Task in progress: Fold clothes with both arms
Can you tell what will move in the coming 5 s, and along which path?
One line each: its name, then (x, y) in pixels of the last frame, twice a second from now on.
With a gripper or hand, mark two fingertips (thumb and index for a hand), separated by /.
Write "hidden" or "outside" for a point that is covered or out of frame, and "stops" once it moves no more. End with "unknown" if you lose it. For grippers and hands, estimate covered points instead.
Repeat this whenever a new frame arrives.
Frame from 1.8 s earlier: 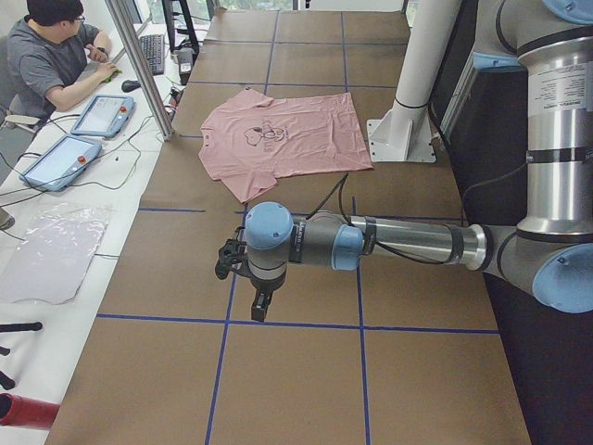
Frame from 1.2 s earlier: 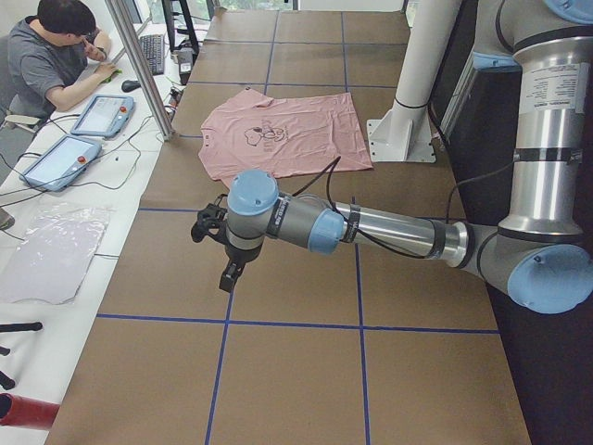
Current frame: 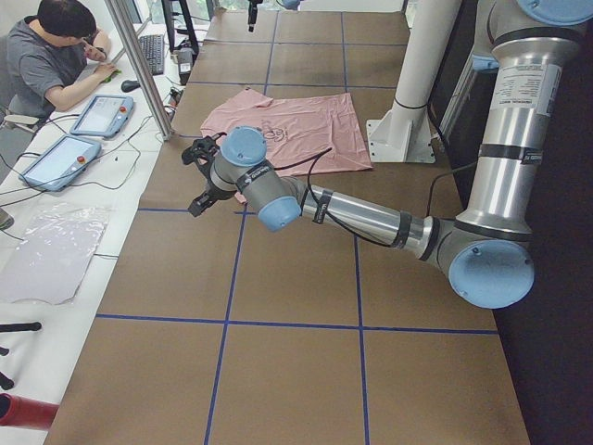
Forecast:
robot's left gripper: (199, 212)/(223, 193) (207, 208)/(232, 191) (208, 207)/(232, 190) (208, 207)/(232, 190) (208, 208)/(232, 191) (208, 208)/(232, 191) (208, 209)/(232, 191) (208, 209)/(232, 192) (208, 209)/(232, 191) (211, 206)/(228, 185) (231, 191)/(237, 171)
robot's right gripper: (252, 34)/(251, 27) (243, 72)/(244, 64) (245, 88)/(247, 81) (246, 92)/(247, 85) (248, 94)/(249, 88) (248, 92)/(249, 91) (247, 89)/(247, 89) (244, 100)/(244, 99) (244, 111)/(246, 106) (239, 101)/(241, 90) (236, 64)/(234, 55)

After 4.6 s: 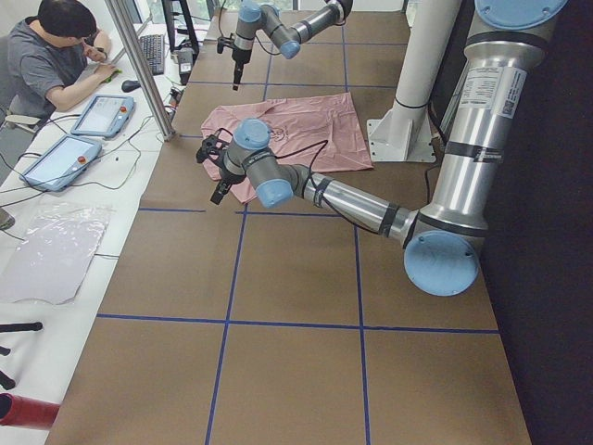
hand on the left: (87, 45)/(82, 40) (87, 46)/(81, 41) (86, 46)/(80, 41) (86, 46)/(80, 42) (87, 46)/(81, 41) (87, 45)/(81, 41) (87, 46)/(81, 42) (86, 47)/(80, 43) (87, 47)/(80, 45) (92, 50)/(86, 51) (97, 53)/(92, 56)
robot's left gripper: (217, 200)/(231, 179) (233, 192)/(238, 174) (239, 203)/(241, 189) (239, 208)/(240, 196) (239, 199)/(239, 199) (241, 190)/(241, 189) (245, 164)/(245, 164) (243, 153)/(243, 153) (242, 151)/(242, 149) (255, 140)/(255, 127) (294, 135)/(295, 118)
robot's right gripper: (236, 91)/(237, 81) (239, 55)/(235, 47) (242, 47)/(238, 40) (242, 46)/(239, 39) (243, 46)/(240, 39) (243, 46)/(240, 39) (243, 46)/(240, 39) (243, 46)/(240, 39) (243, 47)/(240, 40) (251, 58)/(249, 51) (291, 72)/(291, 66)

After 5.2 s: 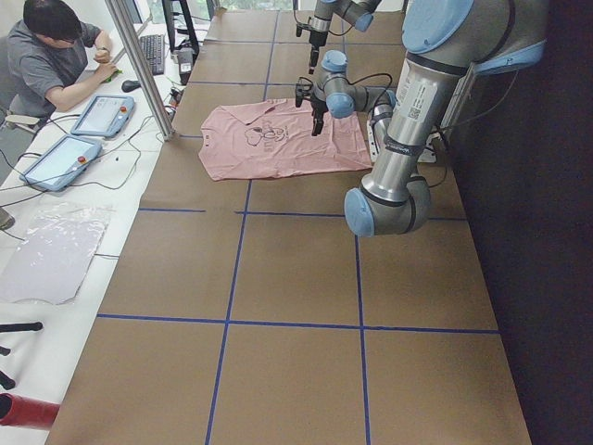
hand on the left: (99, 54)/(95, 58) (100, 55)/(96, 59) (98, 54)/(95, 60) (96, 53)/(93, 61) (93, 53)/(91, 61) (90, 55)/(86, 61) (88, 57)/(80, 60) stops
robot's left gripper: (311, 135)/(312, 118) (345, 145)/(343, 127) (366, 161)/(362, 151) (371, 169)/(367, 161) (372, 168)/(370, 163) (372, 168)/(370, 163) (372, 169)/(371, 165) (371, 168)/(371, 168) (371, 165)/(371, 165) (372, 158)/(372, 158) (369, 158)/(369, 158)
robot's right gripper: (308, 75)/(308, 68) (335, 82)/(335, 77) (339, 81)/(339, 76) (338, 80)/(338, 76) (338, 80)/(338, 75) (338, 80)/(338, 75) (338, 80)/(338, 75) (338, 80)/(338, 75) (338, 80)/(338, 75) (338, 82)/(338, 78) (338, 87)/(339, 82)

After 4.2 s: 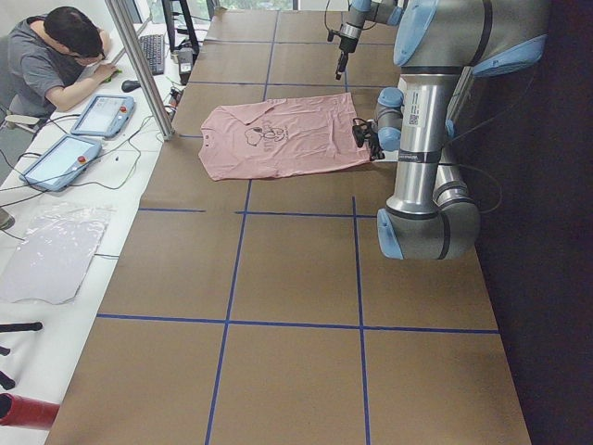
hand on the left: (87, 57)/(79, 60) (88, 57)/(79, 60) (88, 57)/(80, 60) (88, 57)/(80, 60) (88, 57)/(80, 60) (89, 58)/(82, 61) (90, 59)/(84, 63) (95, 59)/(91, 64) (97, 57)/(95, 64) stops
robot's left gripper: (372, 160)/(372, 160) (371, 158)/(371, 158) (368, 159)/(368, 159) (368, 159)/(368, 159) (367, 159)/(367, 159) (367, 159)/(367, 159) (366, 159)/(366, 159) (364, 156)/(364, 156) (360, 135)/(360, 135) (354, 107)/(354, 107) (316, 117)/(316, 117)
robot's right gripper: (338, 81)/(338, 76) (338, 84)/(338, 80) (340, 90)/(340, 85) (345, 94)/(345, 90) (348, 96)/(349, 92) (349, 97)/(349, 94) (348, 96)/(348, 95) (348, 94)/(348, 94) (350, 71)/(350, 71) (351, 45)/(351, 45) (325, 56)/(325, 56)

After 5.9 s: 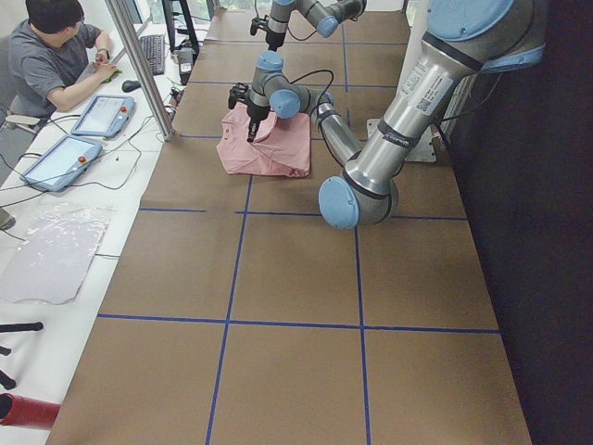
pink t-shirt: (266, 137) (263, 137) (262, 137) (262, 137) (262, 137) (262, 137) (262, 137) (262, 137) (258, 147) (254, 157) (246, 166)
robot's left gripper: (251, 142)/(251, 141) (220, 165)/(221, 161) (214, 171)/(221, 156) (247, 169)/(254, 152) (280, 173)/(282, 160) (288, 174)/(290, 162) (294, 176)/(295, 165) (298, 172)/(299, 171) (302, 182)/(302, 181) (258, 200)/(258, 200) (197, 205)/(198, 204)
robot's right gripper: (270, 71)/(270, 71) (240, 85)/(240, 84) (235, 89)/(237, 80) (240, 85)/(242, 74) (241, 83)/(243, 72) (241, 82)/(243, 72) (241, 82)/(243, 72) (241, 82)/(243, 72) (242, 83)/(243, 72) (244, 86)/(246, 75) (246, 87)/(247, 77)

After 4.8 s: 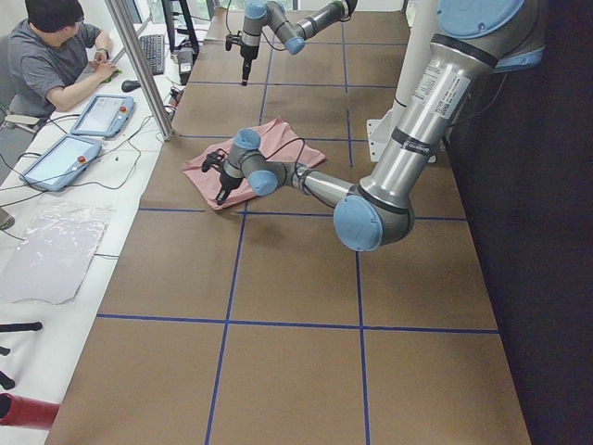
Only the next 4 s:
pink t-shirt: (251, 163) (240, 170) (235, 172) stops
robot's left gripper: (222, 205)/(222, 205) (184, 201)/(184, 201) (177, 198)/(186, 188) (190, 188)/(203, 171) (202, 187)/(213, 169) stops
robot's right gripper: (245, 87)/(247, 77) (247, 89)/(249, 79) (255, 104)/(258, 94) (267, 122)/(273, 114) (276, 136)/(283, 129) (280, 144)/(286, 136) (281, 145)/(287, 137) (282, 143)/(284, 140) (282, 141)/(282, 141)

